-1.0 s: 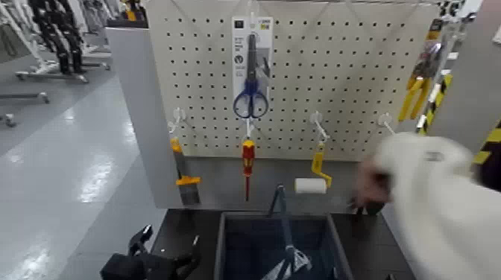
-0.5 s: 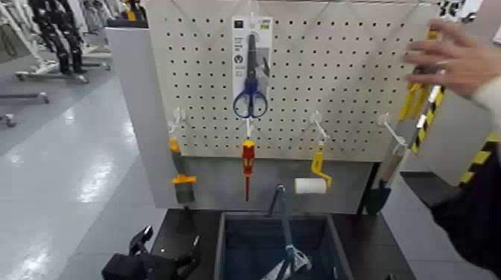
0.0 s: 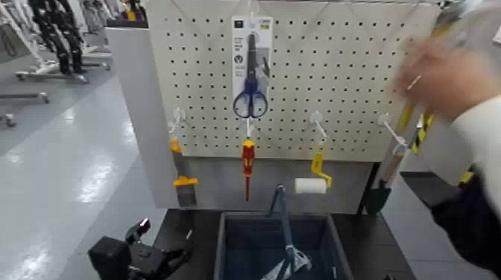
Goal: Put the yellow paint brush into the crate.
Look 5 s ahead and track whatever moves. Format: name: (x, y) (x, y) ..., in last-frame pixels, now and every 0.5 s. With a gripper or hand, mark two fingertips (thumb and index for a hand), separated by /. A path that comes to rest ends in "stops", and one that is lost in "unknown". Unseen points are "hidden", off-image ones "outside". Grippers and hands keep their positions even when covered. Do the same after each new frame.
packaged yellow-handled pliers: (423, 74) (322, 250) (320, 269) stops
human hand: (406, 95)/(395, 84) (378, 219)/(373, 210) (452, 223)/(448, 210) outside outside outside outside outside outside outside outside
robot's left gripper: (150, 225)/(193, 236) (138, 206)/(176, 218) (135, 186)/(168, 201) (144, 174)/(172, 191) (151, 166)/(176, 183) (168, 157)/(190, 176) (179, 151)/(199, 171) (188, 154)/(198, 163) (191, 155)/(193, 157) (191, 155)/(192, 156) (196, 153)/(197, 154)

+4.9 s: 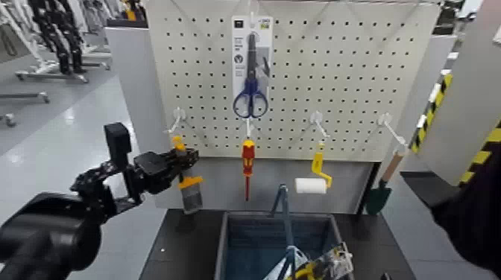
yellow and grey paint brush: (188, 177) (200, 175) (217, 190) (238, 217) (258, 241) (264, 253) (259, 257) stops
robot's left gripper: (194, 153)/(196, 154) (202, 147)/(204, 148) (221, 158)/(223, 159) (238, 186)/(239, 187) (262, 215)/(263, 215) (262, 225)/(270, 226) (247, 213)/(269, 218) (229, 201)/(259, 211) (202, 192)/(238, 207) (167, 206)/(209, 217) (150, 225)/(196, 234)

